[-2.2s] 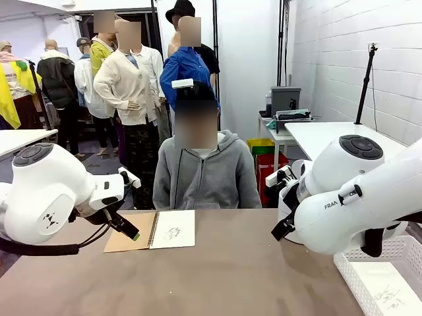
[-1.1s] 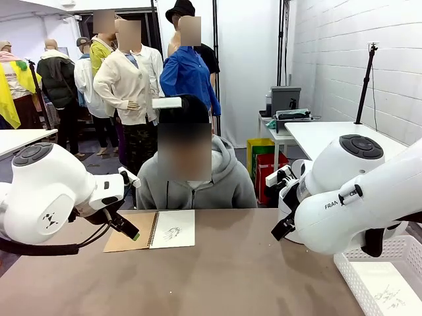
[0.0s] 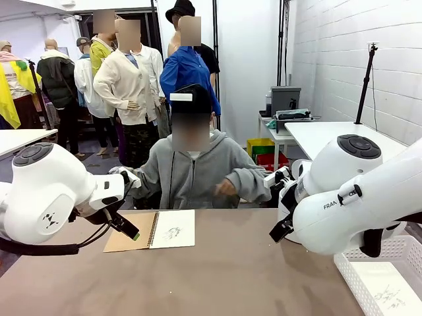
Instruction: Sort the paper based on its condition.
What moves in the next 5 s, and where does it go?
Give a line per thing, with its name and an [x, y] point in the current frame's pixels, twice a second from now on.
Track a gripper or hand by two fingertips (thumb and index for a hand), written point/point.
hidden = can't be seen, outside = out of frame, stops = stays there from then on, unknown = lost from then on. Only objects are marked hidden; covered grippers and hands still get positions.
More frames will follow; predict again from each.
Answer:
orange pencil: hidden [149, 183] [160, 205] [163, 205] [160, 205] [164, 206] [167, 204] [166, 206] [164, 207] [162, 208] [161, 208]
hand on the left: outside [153, 181]/[155, 189] [168, 208]/[171, 214] [171, 210]/[175, 216] [167, 213]/[168, 219] [172, 212]/[173, 217] [175, 210]/[177, 215] [174, 211]/[175, 216] [171, 212]/[172, 217] [169, 213]/[169, 219] [167, 214]/[167, 220]
hand on the right: [217, 186]/[214, 193] [191, 191]/[193, 198] [182, 202]/[185, 209] [182, 204]/[181, 211] stops
robot's left gripper: [139, 239]/[119, 225] [140, 228]/[121, 211] [145, 207]/[125, 186] [151, 210]/[127, 189] [150, 205]/[126, 184] [156, 206]/[135, 190] [118, 178]/[97, 165] [88, 158]/[67, 146] [83, 145]/[61, 133] [84, 145]/[61, 134] [94, 136]/[74, 129]
robot's right gripper: [297, 225]/[275, 240] [284, 230]/[260, 242] [273, 188]/[251, 198] [273, 172]/[252, 182] [272, 171]/[250, 182] [268, 168]/[246, 177] [265, 152]/[244, 159] [273, 137]/[253, 144] [274, 131]/[254, 138] [275, 131]/[256, 138] [274, 128]/[254, 134]

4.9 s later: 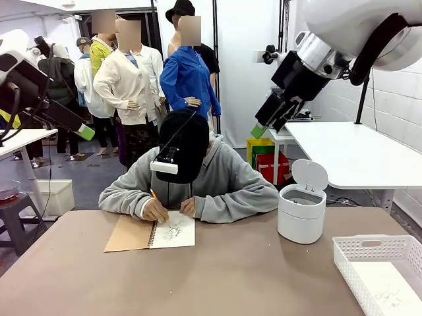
white paper sheet with sketch: [173, 228] [173, 228] [173, 228] [173, 228] [173, 228] [173, 228] [173, 228] [173, 224] [174, 217] [175, 208] [192, 207]
orange pencil: [161, 209] [160, 208] [159, 207] [158, 206] [152, 214] [146, 223] [142, 228] stops
hand on the left: [167, 214]/[167, 221] [166, 213]/[166, 220] [165, 213]/[164, 220] [166, 213]/[166, 219] [159, 222]/[159, 230] [152, 231]/[151, 241] [148, 236]/[147, 248] stops
hand on the right: [181, 204]/[180, 212] [181, 204]/[180, 212] [181, 204]/[180, 212] [181, 206]/[180, 214] [179, 215]/[178, 224] [177, 225]/[176, 235] [176, 230]/[176, 239] [178, 224]/[180, 232] [182, 214]/[184, 223] [185, 214]/[190, 216] [202, 210]/[197, 217]
robot's right gripper: [274, 130]/[254, 136] [271, 121]/[251, 127] stops

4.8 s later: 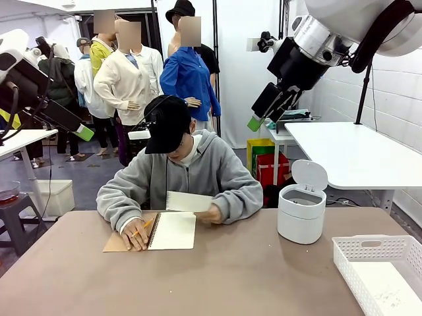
white paper sheet with sketch: [189, 202] [196, 215] [196, 215] [171, 206] [156, 197] [221, 189] [226, 192] [226, 190] [233, 191] stops
orange pencil: [142, 228] [142, 228] [142, 228] [135, 214] [130, 202] [131, 202] [132, 203] [135, 203] [142, 206] stops
hand on the left: [147, 238]/[145, 249] [147, 238]/[145, 249] [147, 238]/[145, 249] [141, 217]/[147, 225] [136, 200]/[148, 205] [141, 203]/[150, 207] [142, 205]/[151, 209] [144, 203]/[153, 209] [149, 205]/[156, 211] stops
hand on the right: [199, 209]/[195, 215] [207, 213]/[200, 221] [206, 213]/[198, 221] [188, 202]/[181, 213] [177, 196]/[168, 206] [224, 187]/[218, 194] [227, 190]/[220, 196] [229, 189]/[224, 196] [234, 190]/[229, 196] stops
robot's right gripper: [271, 121]/[251, 128] [271, 121]/[251, 128] [271, 121]/[251, 128] [271, 121]/[251, 128] [271, 121]/[251, 128] [271, 121]/[251, 128] [271, 121]/[251, 128] [271, 121]/[251, 128] [271, 131]/[250, 131] [277, 151]/[252, 137] [278, 156]/[252, 140]

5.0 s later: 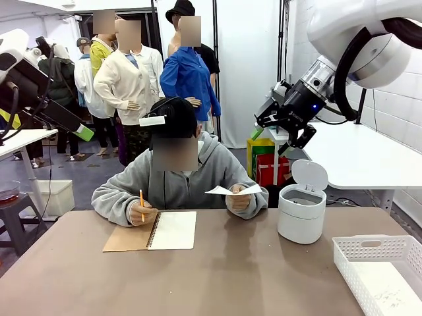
white paper sheet with sketch: [233, 191] [233, 191] [234, 191] [234, 190] [235, 190] [236, 190] [233, 189] [232, 188] [251, 196] [285, 192] [331, 186]
hand on the right: [234, 190]/[229, 196] [235, 190]/[229, 196] [235, 190]/[230, 196] [235, 190]/[230, 196] [235, 190]/[230, 196] [235, 190]/[230, 196] [235, 190]/[230, 196] [234, 188]/[230, 195] [229, 190]/[229, 197] [202, 210]/[202, 217] [181, 223]/[180, 230]
robot's right gripper: [278, 156]/[252, 140] [276, 163]/[252, 144] [274, 186]/[253, 162] [264, 199]/[246, 174] [257, 201]/[240, 176] [251, 198]/[239, 180] [245, 193]/[242, 188] [243, 191]/[243, 191] [245, 182]/[245, 182] [272, 171]/[272, 170] [324, 166]/[324, 166]

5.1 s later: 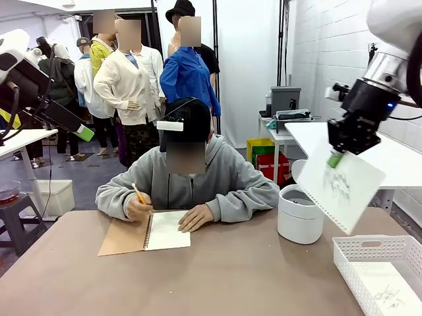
white paper sheet with sketch: [340, 186] [378, 211] [386, 217] [393, 238] [396, 258] [389, 271] [389, 275] [390, 278] [391, 281] [391, 286] [390, 292]
orange pencil: [142, 199] [160, 213] [164, 216] [161, 216] [160, 216] [160, 216] [160, 216] [160, 215] [161, 215] [160, 213] [158, 212]
hand on the left: [148, 203]/[152, 209] [167, 218]/[168, 225] [170, 223]/[171, 229] [168, 222]/[169, 229] [166, 222]/[167, 228] [166, 222]/[167, 228] [166, 222]/[167, 228] [167, 221]/[168, 227] [169, 220]/[169, 227] [167, 219]/[167, 226] [166, 218]/[164, 225]
robot's right gripper: [334, 168]/[334, 168] [369, 195]/[368, 195] [375, 199]/[374, 199] [376, 207]/[376, 207] [387, 245]/[387, 245] [378, 256]/[378, 256] [377, 258]/[377, 258] [381, 260]/[374, 257] [399, 258]/[374, 249] outside/[385, 232] [416, 219]/[382, 219]

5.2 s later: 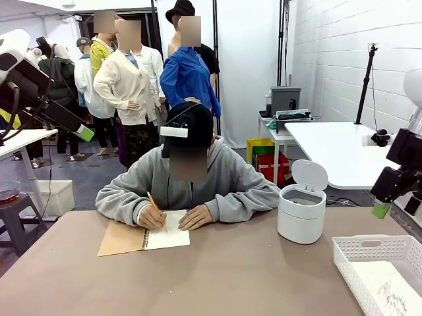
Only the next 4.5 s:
orange pencil: [158, 211] [158, 211] [159, 210] [160, 209] [160, 207] [160, 205] [157, 204] [155, 203] [143, 218] [140, 228]
hand on the left: [165, 217]/[163, 224] [165, 217]/[163, 224] [166, 216]/[164, 223] [167, 215]/[165, 221] [167, 212]/[166, 219] [168, 210]/[167, 217] [166, 209]/[165, 216] [164, 208]/[164, 215] [148, 224]/[149, 231] [142, 235]/[143, 243]
robot's right gripper: [410, 215]/[378, 216] [410, 214]/[378, 216] [410, 214]/[379, 216] [410, 214]/[379, 216] [410, 214]/[379, 216] [409, 214]/[378, 216] [351, 196]/[326, 198] [282, 152]/[259, 158] [262, 128]/[237, 129] [262, 125]/[237, 125]

